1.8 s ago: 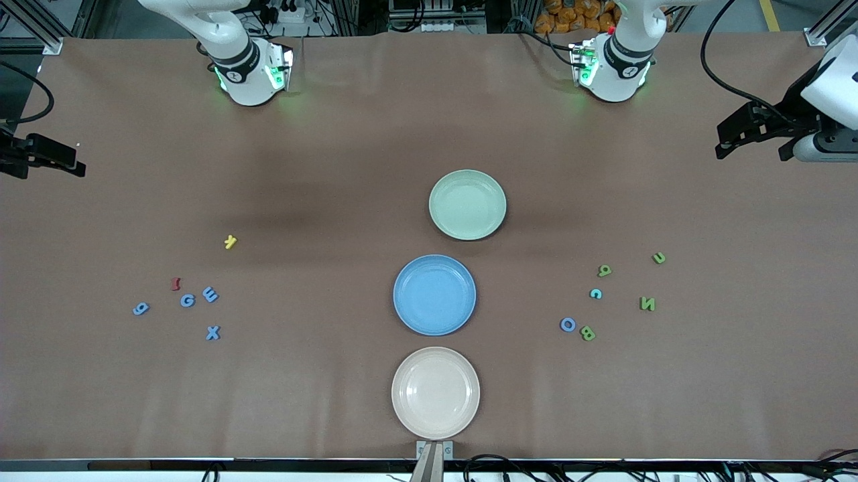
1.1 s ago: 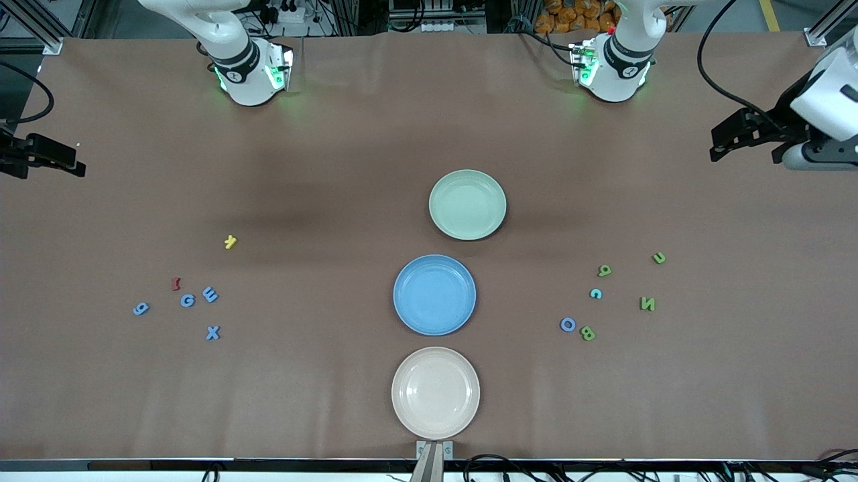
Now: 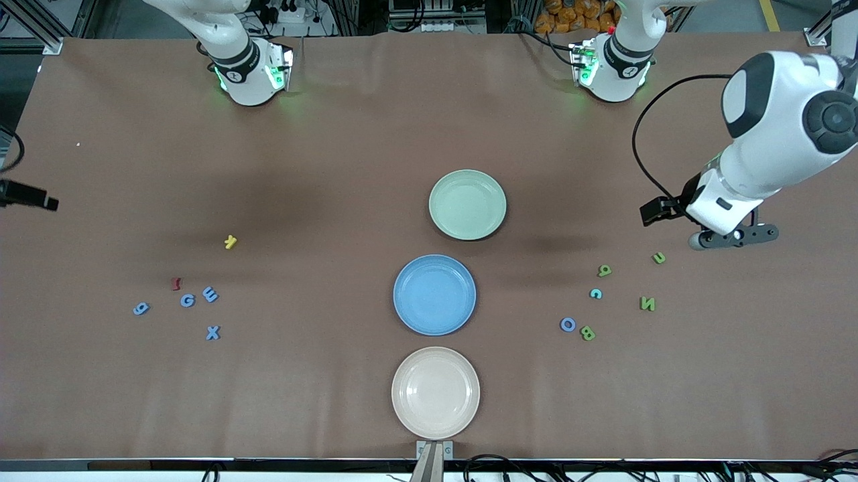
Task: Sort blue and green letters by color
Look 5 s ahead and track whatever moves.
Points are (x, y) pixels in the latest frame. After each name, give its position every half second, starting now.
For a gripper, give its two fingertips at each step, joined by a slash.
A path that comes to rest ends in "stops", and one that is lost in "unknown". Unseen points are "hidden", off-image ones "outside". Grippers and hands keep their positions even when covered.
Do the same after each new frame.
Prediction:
robot's left gripper: (646, 223)/(689, 218) (632, 238)/(672, 231) (623, 255)/(662, 249) (603, 268)/(639, 260) (592, 276)/(624, 267) stops
robot's right gripper: (11, 202)/(57, 206) (34, 241)/(70, 261) (62, 251)/(84, 283) (83, 266)/(99, 297) (85, 275)/(101, 306) (85, 282)/(100, 313) (99, 293)/(112, 324) (127, 301)/(138, 332) (127, 297)/(138, 328) stops

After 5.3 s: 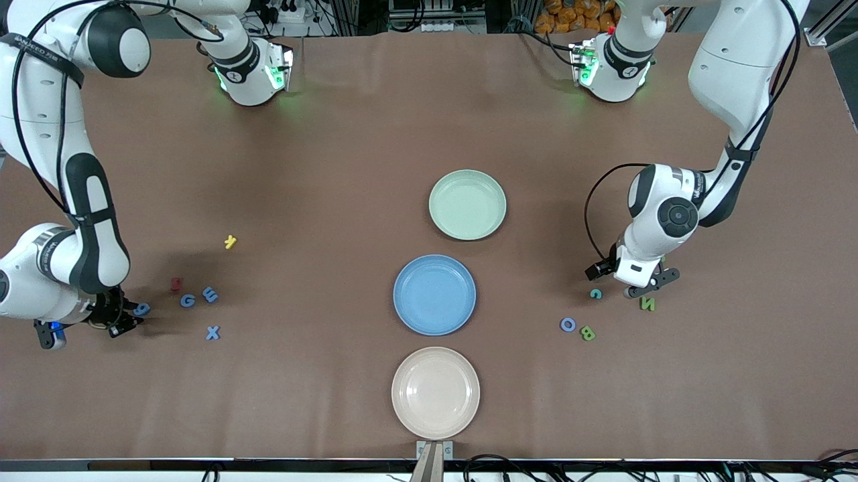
robot's left gripper: (593, 277)/(622, 264) (600, 276)/(611, 270) (599, 280)/(610, 274) (562, 270)/(574, 264) (503, 236)/(515, 231) (463, 207)/(475, 202) (447, 195)/(465, 188) (455, 208)/(486, 195) (496, 240)/(526, 224) (535, 255)/(566, 240) (592, 269)/(625, 255)
robot's right gripper: (134, 307)/(139, 320) (136, 310)/(138, 318) (135, 310)/(139, 318) (134, 307)/(140, 320) (135, 307)/(141, 321) (138, 307)/(144, 322) (140, 312)/(144, 320) (139, 312)/(144, 319) (132, 314)/(139, 320) (150, 320)/(159, 324) (215, 319)/(225, 320)

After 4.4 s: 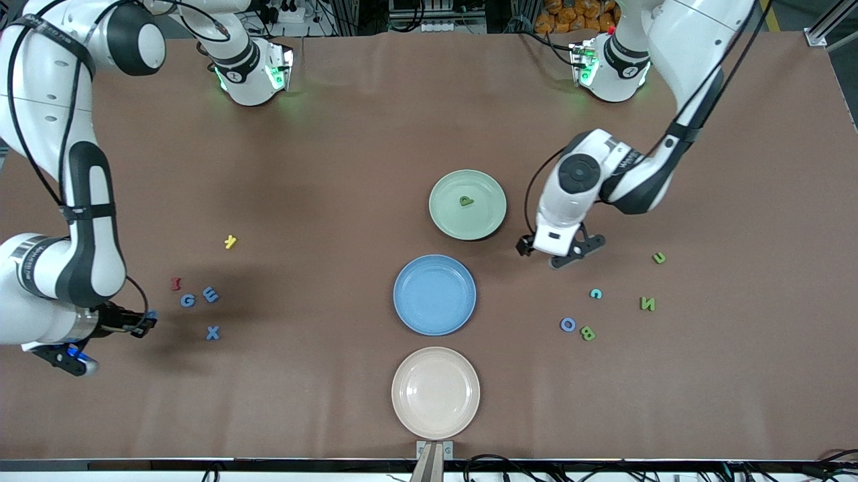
blue lowercase letter g: (150, 316) hidden hidden hidden hidden (434, 279) stops
robot's left gripper: (529, 253)/(560, 238) (587, 268)/(619, 255) (611, 265)/(641, 251) (632, 260)/(661, 245) (644, 261)/(672, 246) (650, 260)/(678, 247) (646, 262)/(673, 247) (649, 268)/(673, 249) stops
robot's right gripper: (146, 318)/(154, 323) (206, 319)/(216, 322) (295, 305)/(305, 304) (376, 293)/(386, 290) (425, 279)/(435, 275) (418, 281)/(443, 272) (334, 294)/(372, 289) (196, 332)/(236, 326) (151, 341)/(191, 338) (161, 349)/(198, 348) (177, 345)/(212, 343)

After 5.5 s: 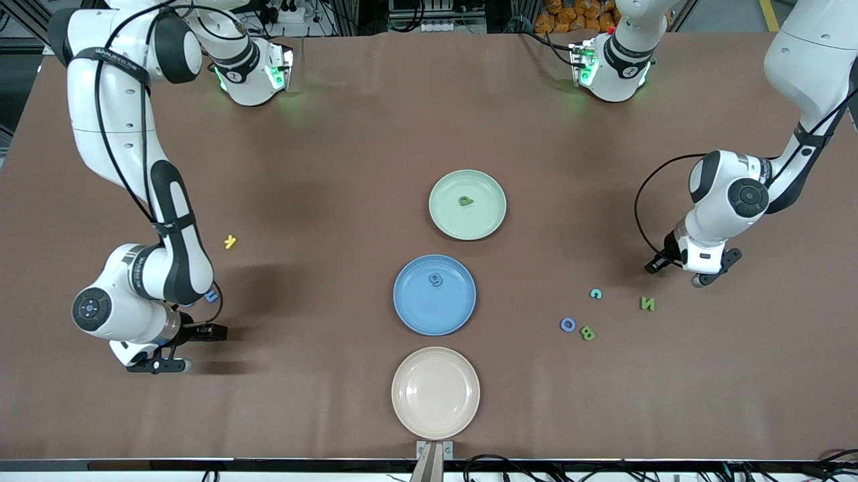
robot's left gripper: (649, 271)/(661, 261) (646, 271)/(653, 266) (617, 277)/(623, 272) (570, 267)/(577, 262) (515, 229)/(523, 224) (466, 190)/(476, 185) (472, 207)/(495, 193) (511, 257)/(537, 236) (552, 285)/(580, 266) (582, 316)/(608, 296) (587, 327)/(615, 306)
robot's right gripper: (189, 336)/(223, 336) (199, 336)/(225, 335) (201, 335)/(222, 335) (204, 335)/(217, 335) (204, 335)/(216, 335) (211, 335)/(222, 336) (256, 333)/(268, 335) (330, 319)/(342, 322) (394, 294)/(406, 296) (417, 282)/(441, 285) (371, 289)/(408, 286)

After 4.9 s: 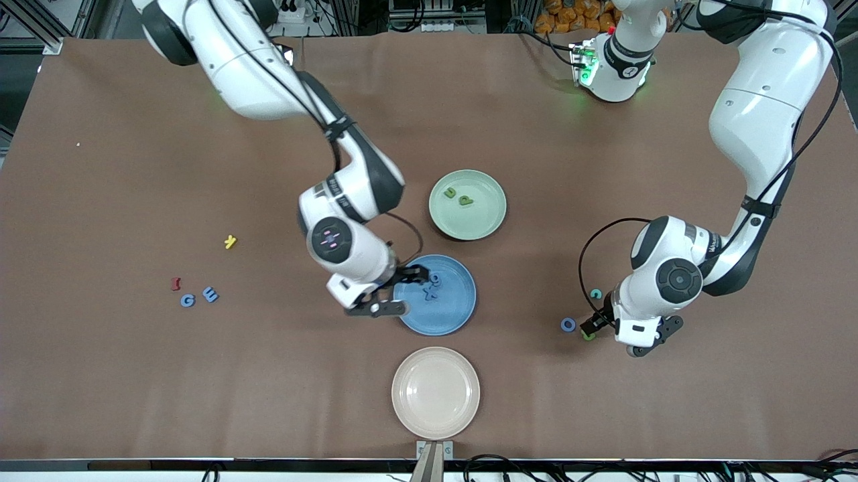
blue letter E: (210, 295) hidden hidden (210, 295) hidden (210, 295) (210, 295) (210, 295) (210, 295) (217, 299) (227, 305)
robot's left gripper: (588, 326)/(616, 305) (575, 336)/(603, 316) (577, 339)/(604, 319) (573, 343)/(599, 322) (577, 342)/(594, 329) (581, 340)/(589, 334) (572, 338)/(579, 331) (531, 311)/(539, 304) (504, 265)/(512, 259) (487, 225)/(495, 219) (472, 210)/(485, 200)
robot's right gripper: (385, 282)/(421, 280) (282, 334)/(319, 323) (185, 338)/(221, 321) (166, 331)/(203, 314) (175, 322)/(210, 307) (187, 311)/(220, 295) (192, 301)/(225, 286) (200, 299)/(223, 289) (203, 297)/(218, 290) (208, 296)/(217, 292) (211, 298)/(221, 294)

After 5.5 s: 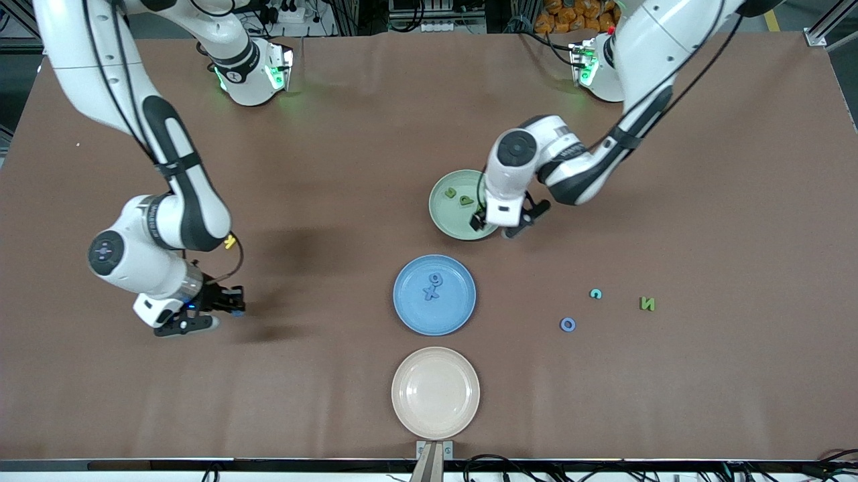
blue letter E: (236, 311) (302, 307) (364, 303) (390, 291) (417, 280) stops
robot's left gripper: (480, 225)/(506, 205) (544, 274)/(570, 252) (616, 292)/(645, 276) (646, 296)/(679, 289) (639, 299)/(674, 301) (630, 295)/(665, 299) (635, 298)/(671, 301) (635, 298)/(670, 302) (641, 303)/(662, 304) (644, 304)/(657, 305) (615, 297)/(628, 296)
robot's right gripper: (231, 308)/(241, 306) (294, 317)/(304, 318) (365, 298)/(375, 299) (412, 280)/(424, 281) (385, 290)/(419, 291) (291, 329)/(328, 323) (197, 348)/(233, 334) (157, 337)/(192, 319) (160, 327)/(194, 310) (163, 313)/(196, 296) (169, 308)/(196, 295)

